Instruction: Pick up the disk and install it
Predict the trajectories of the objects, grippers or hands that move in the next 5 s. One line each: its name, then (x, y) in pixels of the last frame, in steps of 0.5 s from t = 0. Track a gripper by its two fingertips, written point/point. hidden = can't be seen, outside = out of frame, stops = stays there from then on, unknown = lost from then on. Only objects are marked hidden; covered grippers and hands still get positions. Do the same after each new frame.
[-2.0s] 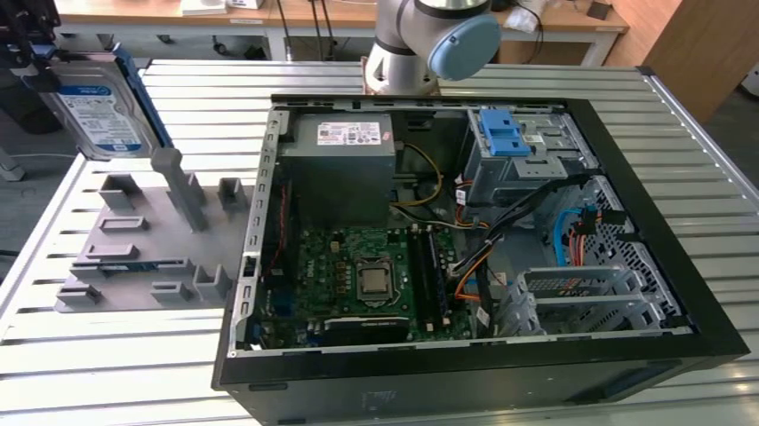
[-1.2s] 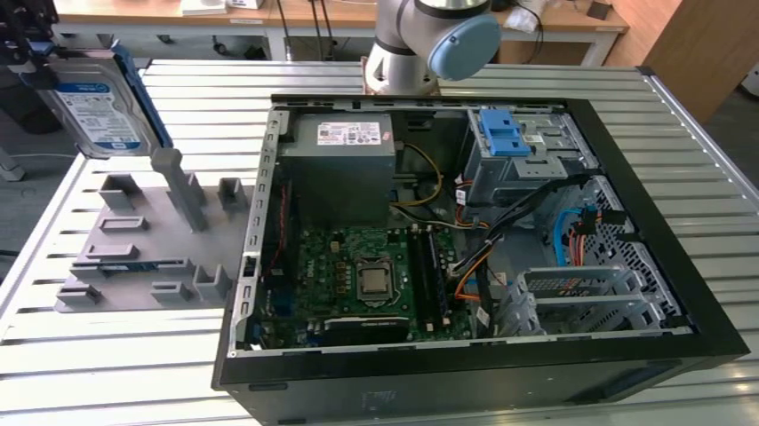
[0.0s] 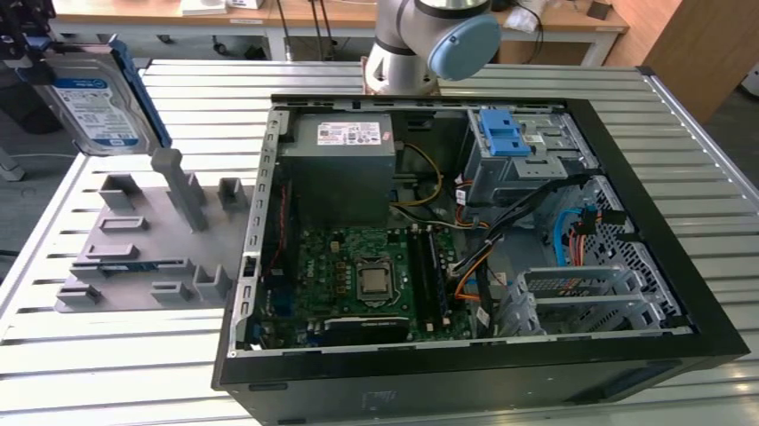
hard disk in blue caddy: (96, 99) (95, 98) (94, 96) (93, 93) (91, 92) (90, 90) (89, 88) (87, 86) (86, 84) stops
gripper: (57, 69)/(45, 83) (55, 67)/(44, 81) (54, 65)/(42, 79) (53, 63)/(41, 77) (52, 61)/(40, 75) (50, 59)/(38, 73) (49, 57)/(37, 71) (47, 55)/(35, 69) (46, 52)/(34, 67) stops

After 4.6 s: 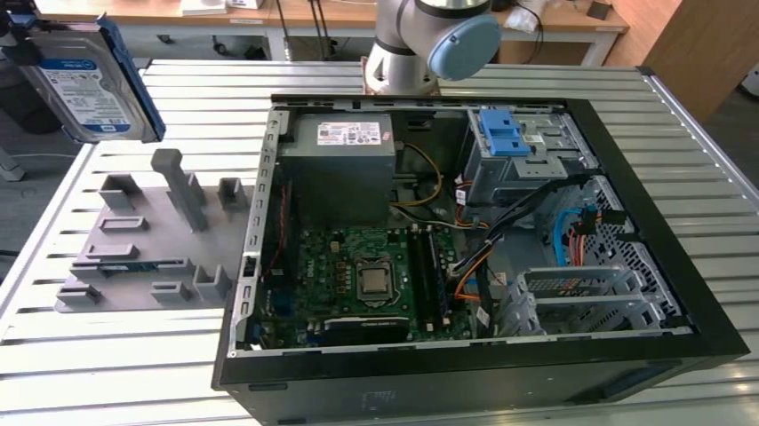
hard disk in blue caddy: (84, 82) (82, 79) (82, 77) (81, 76) (80, 73) (78, 70) (76, 67) (74, 64) (73, 61) (71, 57) (68, 54)
gripper: (44, 50)/(32, 64) (43, 47)/(30, 62) (41, 45)/(29, 59) (40, 43)/(27, 57) (38, 41)/(25, 55) (36, 37)/(23, 51) (34, 34)/(21, 48) (32, 30)/(18, 44) (29, 27)/(16, 41) (27, 23)/(13, 37) (25, 19)/(10, 33)

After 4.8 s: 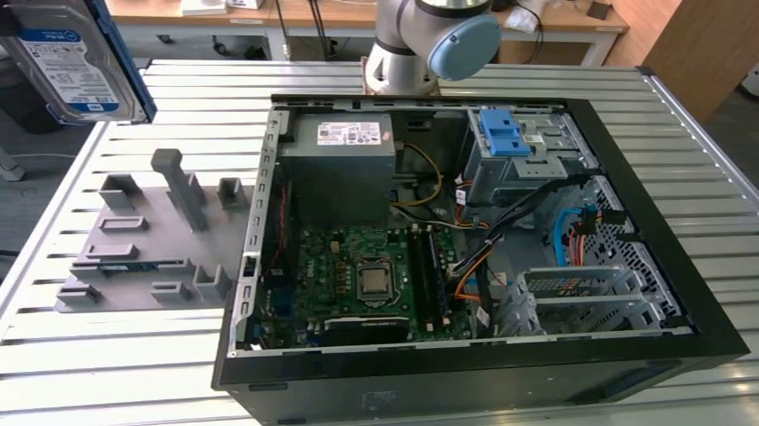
hard disk in blue caddy: (69, 56) (67, 53) (62, 45) (58, 38) (55, 34) (55, 33) (54, 34) (52, 35) (53, 37) (55, 40) (58, 43)
gripper: (26, 21)/(12, 35) (23, 17)/(9, 31) (20, 12)/(5, 26) (14, 2)/outside outside outside outside outside outside (8, 2)/outside (11, 5)/outside

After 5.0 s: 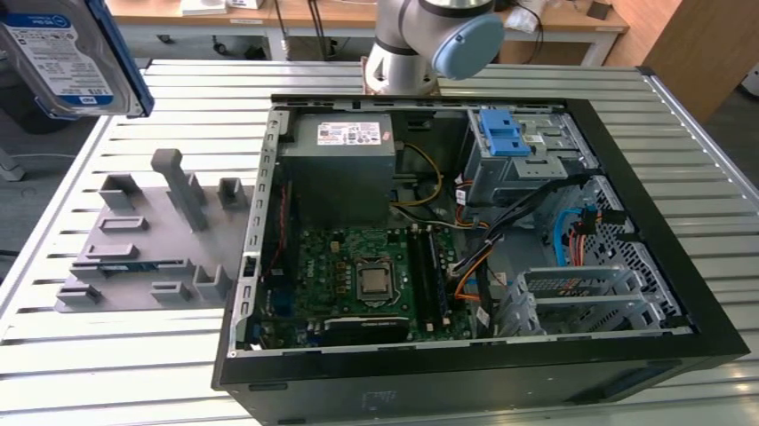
hard disk in blue caddy: (58, 43) (66, 44) (72, 45) (77, 45) (82, 46) (86, 46) (88, 48) (90, 49) (92, 50) stops
gripper: (11, 5)/outside (18, 7)/(2, 21) (27, 7)/(12, 22) (37, 8)/(23, 22) (41, 8)/(26, 22) (41, 8)/(26, 23) (39, 9)/(25, 24) (37, 11)/(23, 26) (36, 14)/(22, 29) (46, 14)/(32, 30) (49, 15)/(35, 30)

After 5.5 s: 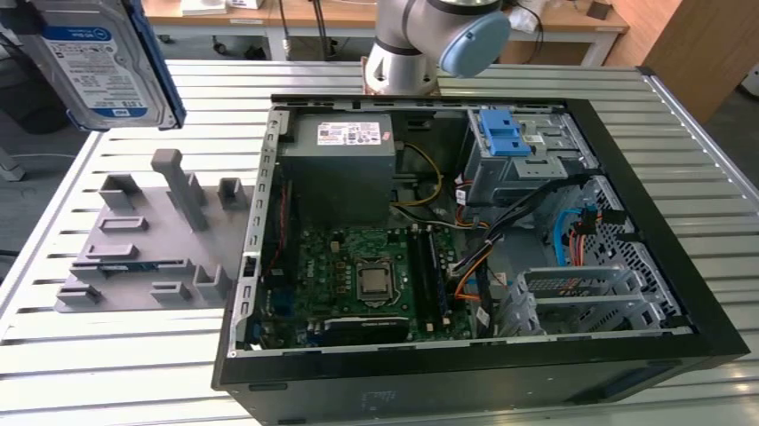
hard disk in blue caddy: (96, 56) (105, 57) (116, 57) (128, 57) (140, 57) (152, 58) (158, 57) (157, 53) stops
gripper: (48, 17)/(34, 33) (56, 18)/(43, 34) (68, 18)/(56, 34) (81, 19)/(69, 34) (94, 19)/(83, 34) (108, 19)/(97, 35) (115, 19)/(104, 34) (112, 13)/(101, 28) stops

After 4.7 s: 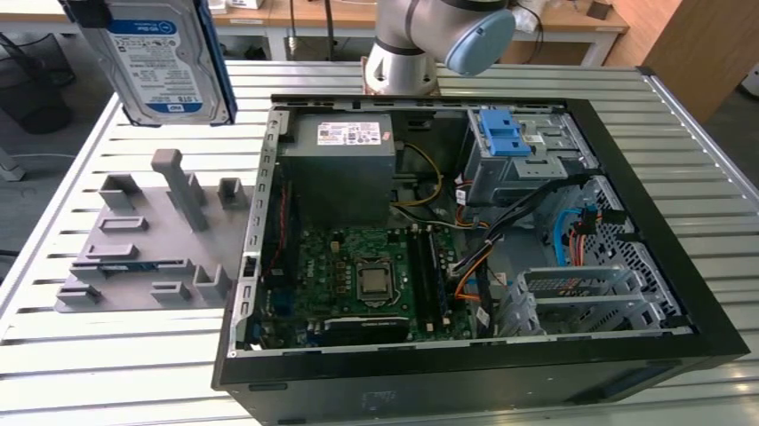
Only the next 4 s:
hard disk in blue caddy: (157, 50) (159, 51) (164, 51) (171, 51) (180, 51) (190, 52) (200, 53) (211, 54) (221, 55)
gripper: (110, 11)/(99, 26) (112, 11)/(101, 27) (118, 11)/(107, 27) (125, 12)/(115, 27) (134, 12)/(124, 27) (145, 12)/(136, 27) (157, 12)/(148, 27) (168, 12)/(160, 28) (178, 15)/(171, 30)

